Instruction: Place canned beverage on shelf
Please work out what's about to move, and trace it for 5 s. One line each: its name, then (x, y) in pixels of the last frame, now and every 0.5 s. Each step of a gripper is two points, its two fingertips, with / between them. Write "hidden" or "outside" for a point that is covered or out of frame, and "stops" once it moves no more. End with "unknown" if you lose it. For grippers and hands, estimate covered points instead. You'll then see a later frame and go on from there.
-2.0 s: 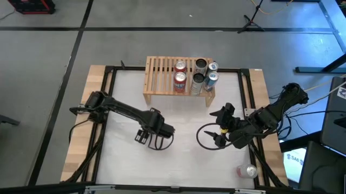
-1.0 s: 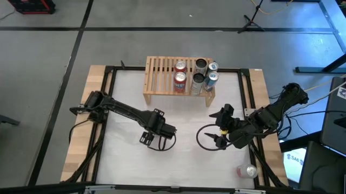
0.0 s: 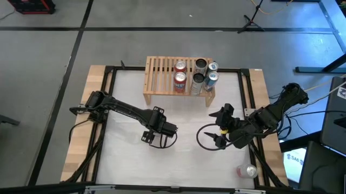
robot's left gripper: (156, 119)/(151, 132) (161, 120)/(163, 135) (157, 120)/(162, 133) (156, 121)/(161, 134) (156, 121)/(160, 133) (153, 123)/(157, 135) (157, 118)/(159, 128) (162, 90)/(165, 100) (159, 69)/(161, 79) (162, 68)/(163, 77) (162, 68)/(163, 77)
robot's right gripper: (204, 132)/(209, 116) (205, 132)/(209, 115) (207, 137)/(209, 120) (208, 137)/(210, 120) (208, 138)/(210, 120) (207, 136)/(209, 118) (207, 136)/(209, 119) (204, 125)/(207, 109) (202, 114)/(207, 99) stops

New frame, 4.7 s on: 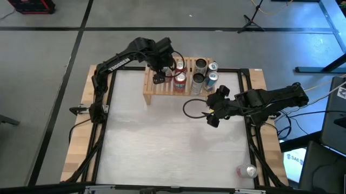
robot's left gripper: (162, 68)/(164, 77) (162, 68)/(164, 77) (162, 67)/(164, 78) (162, 64)/(163, 77) (165, 63)/(165, 76) (162, 52)/(165, 66) (158, 79)/(160, 94) (154, 109)/(158, 125) (157, 129)/(159, 145) (160, 130)/(160, 146) (160, 131)/(159, 147)
robot's right gripper: (202, 112)/(208, 97) (202, 112)/(208, 97) (202, 112)/(208, 97) (202, 112)/(208, 97) (202, 112)/(208, 97) (202, 113)/(207, 98) (215, 128)/(215, 110) (227, 152)/(221, 133) (234, 168)/(230, 150) (251, 177)/(252, 160) (250, 176)/(251, 159)

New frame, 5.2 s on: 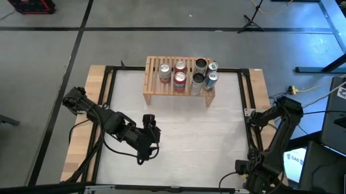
pink and white beverage can: hidden (244, 157) hidden hidden hidden (205, 137) (201, 135) (196, 134) (193, 135) (189, 136) (179, 127)
robot's left gripper: (160, 132)/(159, 147) (161, 131)/(159, 146) (161, 131)/(159, 147) (162, 129)/(161, 144) (169, 130)/(168, 146) (177, 132)/(181, 145) (187, 126)/(192, 134) (190, 127)/(196, 135) (190, 128)/(196, 136) (187, 130)/(191, 138) (172, 117)/(174, 128)
robot's right gripper: (250, 180)/(251, 164) (248, 176)/(250, 160) (233, 163)/(242, 152) (231, 165)/(241, 155) (229, 168)/(234, 160) (210, 152)/(212, 140) (199, 144)/(199, 131) (195, 142)/(195, 130) (193, 143)/(192, 131) (199, 146)/(197, 130) (216, 130)/(215, 116)

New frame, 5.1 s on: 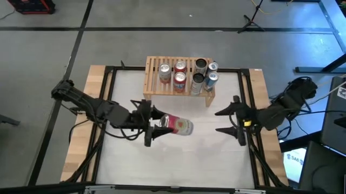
pink and white beverage can: (177, 125) (177, 123) (176, 117) (175, 115) (174, 110) (171, 102) (176, 108) (178, 114) (179, 113) (180, 112) (177, 119)
robot's left gripper: (171, 116)/(173, 128) (172, 114)/(170, 126) (170, 108)/(168, 120) (170, 105)/(168, 117) (169, 101)/(168, 113) (164, 93)/(164, 105) (170, 101)/(170, 112) (172, 105)/(171, 115) (174, 102)/(174, 113) (174, 102)/(173, 113) (157, 100)/(157, 112)
robot's right gripper: (215, 129)/(215, 116) (199, 140)/(197, 128) (192, 128)/(192, 115) (189, 126)/(189, 113) (190, 121)/(191, 107) (189, 117)/(192, 105) (187, 116)/(189, 102) (189, 124)/(188, 108) (186, 125)/(185, 108) (185, 121)/(184, 109) (184, 124)/(183, 111)

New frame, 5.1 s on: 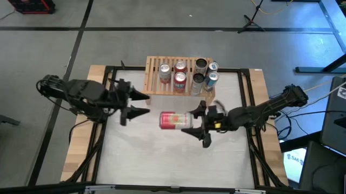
pink and white beverage can: (176, 121) (187, 134) (179, 135) (175, 137) (175, 138) hidden hidden (175, 140) (175, 140) (177, 141) (177, 145)
robot's left gripper: (151, 99)/(151, 111) (142, 108)/(143, 120) (144, 114)/(145, 127) (144, 114)/(145, 127) (144, 114)/(145, 127) (147, 113)/(147, 126) (162, 128)/(163, 142) (160, 127)/(164, 138) (163, 122)/(167, 132) (170, 127)/(173, 137) (171, 136)/(172, 147)
robot's right gripper: (182, 126)/(181, 114) (189, 138)/(191, 128) (179, 143)/(181, 133) (180, 142)/(182, 132) (176, 144)/(179, 132) (175, 145)/(176, 131) (193, 151)/(194, 136) (184, 163)/(184, 149) (178, 163)/(179, 149) (177, 161)/(178, 148) (183, 162)/(183, 149)

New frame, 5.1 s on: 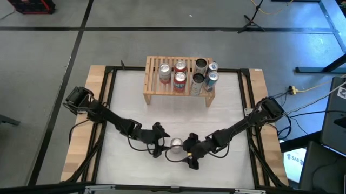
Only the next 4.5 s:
pink and white beverage can: (177, 145) (176, 145) (176, 145) (176, 145) (176, 145) hidden hidden hidden (153, 81) (159, 84)
robot's left gripper: (170, 137)/(171, 148) (167, 145)/(166, 156) (177, 137)/(176, 150) (177, 139)/(180, 152) (177, 138)/(181, 149) (175, 139)/(179, 151) (175, 140)/(178, 149) (172, 126)/(175, 137) (160, 86)/(163, 97) (164, 80)/(165, 89)
robot's right gripper: (182, 160)/(183, 147) (183, 159)/(184, 146) (194, 161)/(194, 147) (203, 168)/(202, 153) (207, 172)/(206, 157) (207, 173)/(206, 157) (207, 173)/(206, 157) (206, 170)/(205, 154) (199, 152)/(201, 138) (197, 147)/(201, 134)

